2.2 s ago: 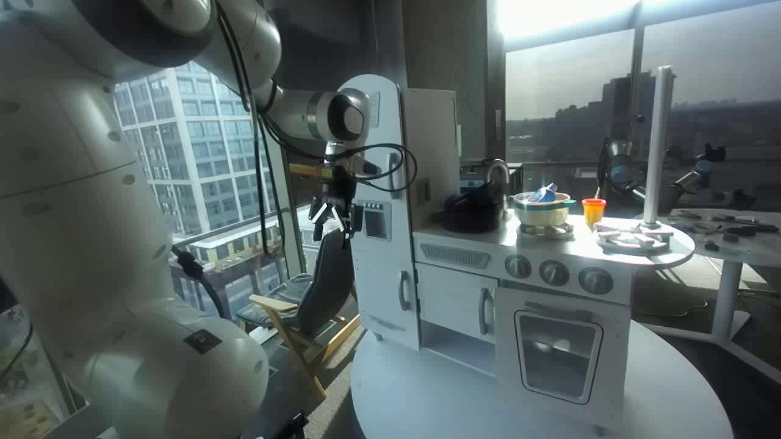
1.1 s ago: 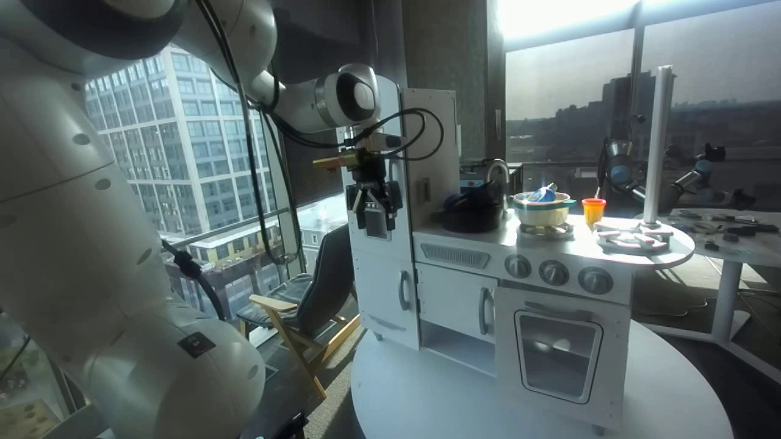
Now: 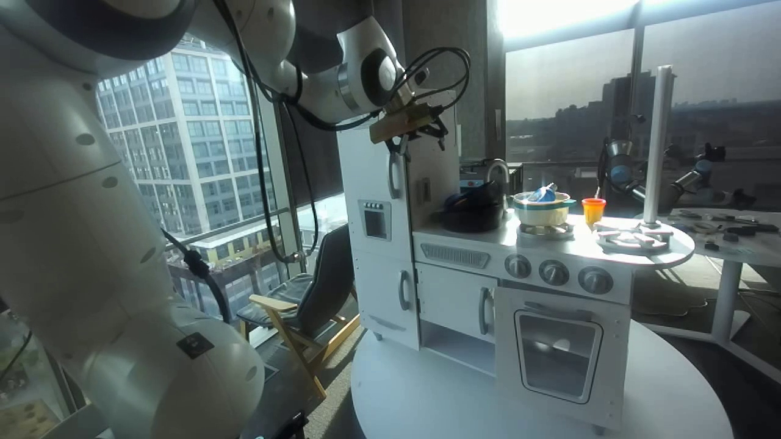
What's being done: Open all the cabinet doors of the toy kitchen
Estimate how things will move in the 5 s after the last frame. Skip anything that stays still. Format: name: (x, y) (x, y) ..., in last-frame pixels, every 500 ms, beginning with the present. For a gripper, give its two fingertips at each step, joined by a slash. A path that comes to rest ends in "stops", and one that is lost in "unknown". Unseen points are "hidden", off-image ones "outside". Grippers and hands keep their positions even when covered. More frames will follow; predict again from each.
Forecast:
tall arched white fridge door: (376, 169) (372, 170) (369, 171) (361, 173) (352, 176) (335, 177) (314, 176) (302, 171) stops
gripper: (442, 149)/(411, 160) (435, 142)/(403, 151) (431, 154)/(398, 162) (417, 159)/(384, 163) (399, 148)/(364, 151) (371, 146)/(336, 147) (348, 160)/(314, 160) (371, 171)/(338, 173) (381, 214)/(348, 214) (376, 229)/(344, 229) (376, 233)/(343, 233)

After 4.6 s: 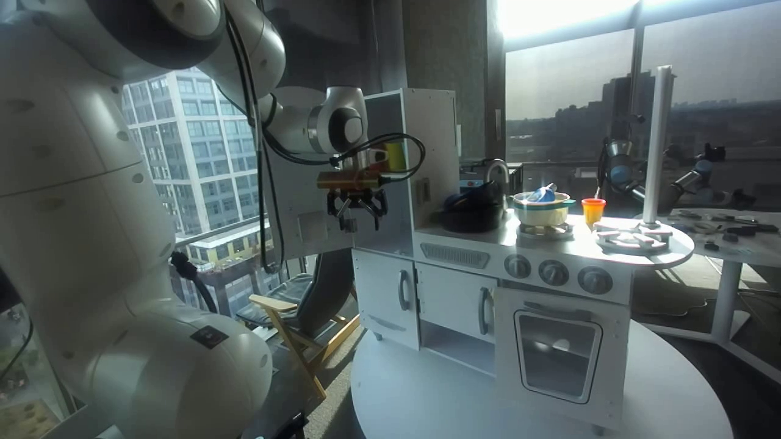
white freezer door: (387, 298) (387, 298) (387, 298) (387, 298) (387, 298) (387, 298) (387, 298) (387, 298) (385, 299) (373, 305) (348, 309)
gripper: (376, 229)/(344, 229) (374, 238)/(342, 239) (366, 272)/(335, 271) (372, 293)/(342, 292) (390, 293)/(360, 290) (397, 298)/(367, 295) (408, 283)/(378, 282) (407, 280)/(378, 279) (402, 279)/(373, 277) (385, 289)/(355, 286) (343, 312)/(309, 308)

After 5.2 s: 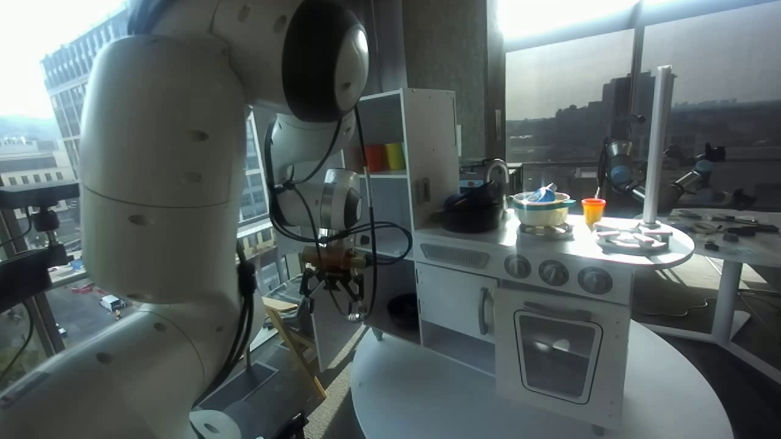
white freezer door: (336, 310) (320, 297) (321, 289) stops
gripper: (348, 315)/(313, 312) (398, 319)/(363, 315) (445, 313)/(410, 306) (460, 306)/(425, 297) (461, 309)/(425, 306) (449, 317)/(412, 312) (473, 311)/(437, 305) (482, 306)/(447, 301) (485, 303)/(450, 301) (480, 304)/(445, 301) (460, 317)/(423, 309)

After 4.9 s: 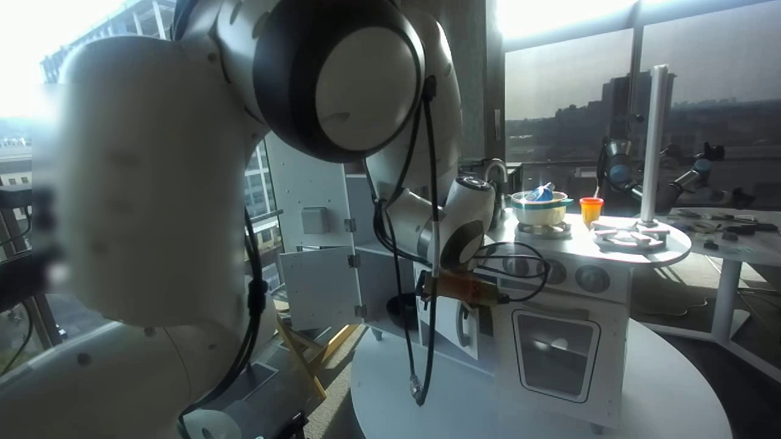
small white cabinet door: (447, 311) (444, 312) (444, 312) (444, 312) (443, 313) (435, 315) (415, 320) (396, 312) (379, 302) stops
gripper: (463, 315)/(427, 308) (442, 315)/(404, 308) (480, 300)/(438, 300) (523, 288)/(482, 291) (526, 293)/(489, 294) (496, 303)/(465, 300) (459, 293)/(428, 290) (441, 292)/(410, 287) (471, 300)/(436, 297) (473, 302)/(438, 309) (494, 300)/(461, 312)

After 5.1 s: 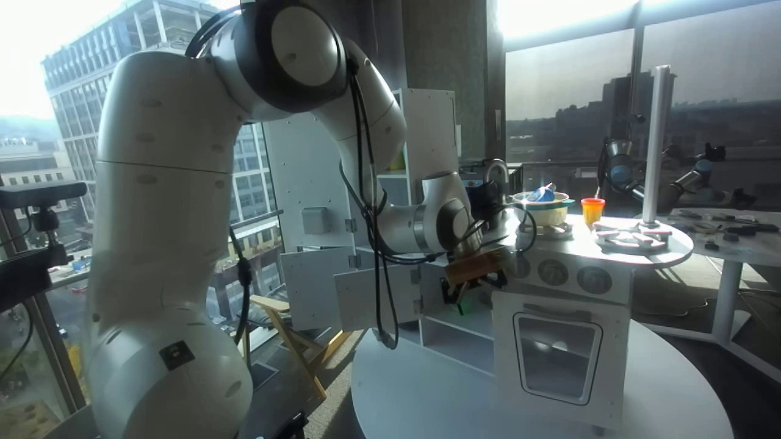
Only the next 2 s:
white oven door with window: (559, 360) (560, 365) (570, 373) (580, 380) (587, 385)
gripper: (496, 301)/(462, 313) (507, 312)/(470, 323) (511, 330)/(467, 338) (512, 325)/(467, 330) (494, 283)/(452, 291)

